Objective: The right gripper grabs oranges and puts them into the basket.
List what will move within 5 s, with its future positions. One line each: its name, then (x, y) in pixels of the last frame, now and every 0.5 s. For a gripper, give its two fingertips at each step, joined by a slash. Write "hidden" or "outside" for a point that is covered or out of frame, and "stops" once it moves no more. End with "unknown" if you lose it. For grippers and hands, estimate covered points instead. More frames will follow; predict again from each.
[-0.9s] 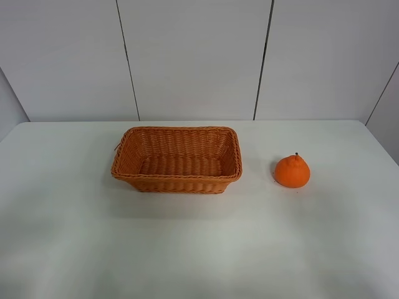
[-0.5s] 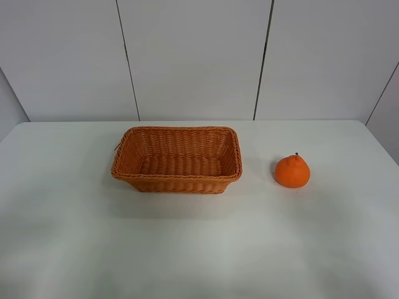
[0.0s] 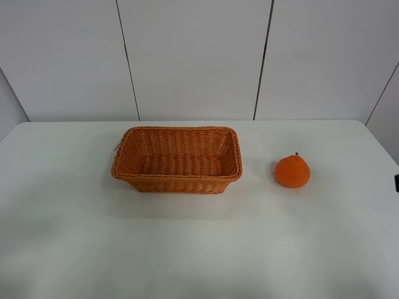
orange with stem: (292, 171) (292, 171) (292, 171) (292, 171) (292, 165) (294, 138) (296, 112) (260, 90) (188, 117) (180, 155) (180, 158)
black robot gripper: outside (320, 149)/(369, 146) (305, 160)/(349, 156) (290, 171)/(328, 167) (279, 173)/(312, 168) (285, 145)/(309, 139) (290, 117)/(305, 110) (257, 95)/(265, 87) (186, 121)/(193, 113) (177, 158)/(186, 150) (172, 140)/(197, 126)

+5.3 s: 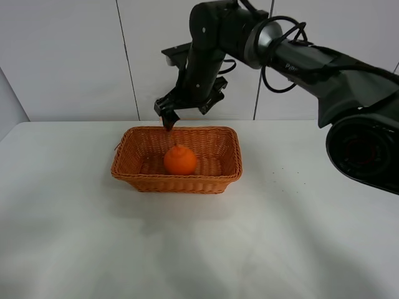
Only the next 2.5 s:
black robot gripper: (168, 130)/(203, 113) (230, 108)/(266, 98) (286, 98)/(323, 95) outside outside outside

